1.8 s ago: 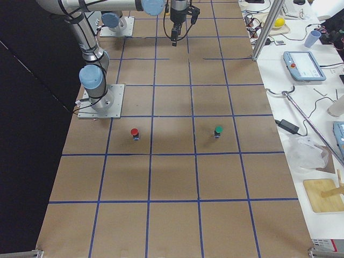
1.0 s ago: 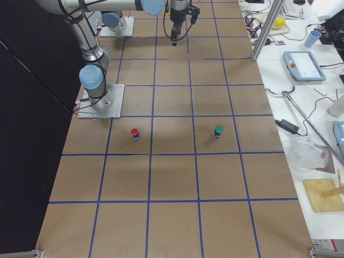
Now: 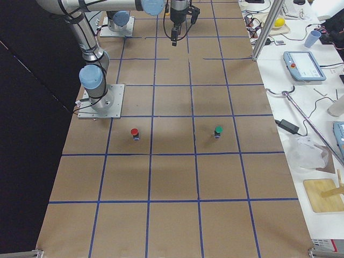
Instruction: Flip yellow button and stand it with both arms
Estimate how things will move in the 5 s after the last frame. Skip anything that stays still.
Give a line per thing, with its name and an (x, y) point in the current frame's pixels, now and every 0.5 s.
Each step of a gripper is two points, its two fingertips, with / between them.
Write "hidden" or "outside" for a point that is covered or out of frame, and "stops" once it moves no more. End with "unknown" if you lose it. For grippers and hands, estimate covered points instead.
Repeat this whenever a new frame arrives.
robot's left gripper: outside outside/(168, 3) (169, 3)/(168, 9) (168, 5)/(167, 11) (167, 8)/(166, 11) (168, 7)/(167, 9) (172, 10)/(172, 12) (180, 17)/(180, 18) (177, 20)/(178, 18) (177, 9)/(178, 5) outside
robot's right gripper: (178, 35)/(174, 46) (178, 35)/(174, 46) (178, 36)/(174, 46) (178, 36)/(174, 46) (178, 36)/(174, 46) (180, 37)/(176, 48) (178, 39)/(174, 49) (181, 39)/(175, 49) (188, 28)/(176, 38) (195, 23)/(180, 29) (195, 16)/(179, 21)

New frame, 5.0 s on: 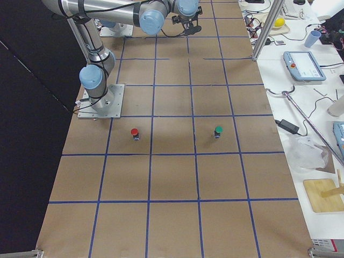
yellow push button: hidden hidden hidden hidden hidden hidden hidden hidden hidden (182, 46) (183, 76)
robot's left gripper: outside outside outside outside outside outside outside outside outside outside (198, 3)/outside
robot's right gripper: (195, 16)/(179, 21) (191, 5)/(175, 11) outside/(172, 5) outside/(171, 2) outside/(170, 0) outside outside outside (187, 11)/(180, 14) (182, 44)/(177, 49) (181, 77)/(179, 83)

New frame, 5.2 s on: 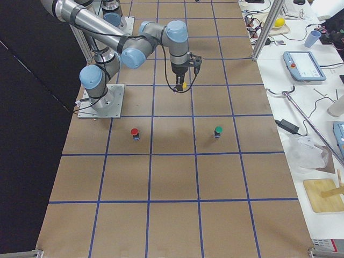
yellow push button: (183, 86) (184, 100) (185, 115) (186, 126) (185, 127) (184, 127) (182, 128) (180, 128) stops
robot's left gripper: (198, 3)/outside outside outside outside stops
robot's right gripper: (182, 86)/(181, 92) (184, 103)/(184, 108) (185, 116)/(186, 122) (185, 124)/(186, 130) (184, 124)/(185, 130) (183, 125)/(184, 131) (182, 125)/(184, 132) (180, 122)/(182, 134) (176, 112)/(176, 125) (181, 101)/(178, 116) (191, 78)/(187, 90)

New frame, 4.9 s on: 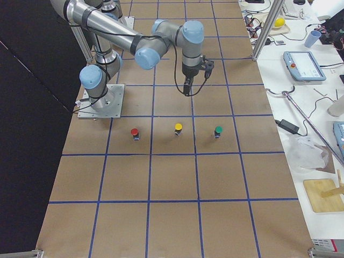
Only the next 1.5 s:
robot's right gripper: (190, 86)/(186, 99) (187, 54)/(183, 65) (176, 37)/(174, 46) (171, 34)/(168, 44)

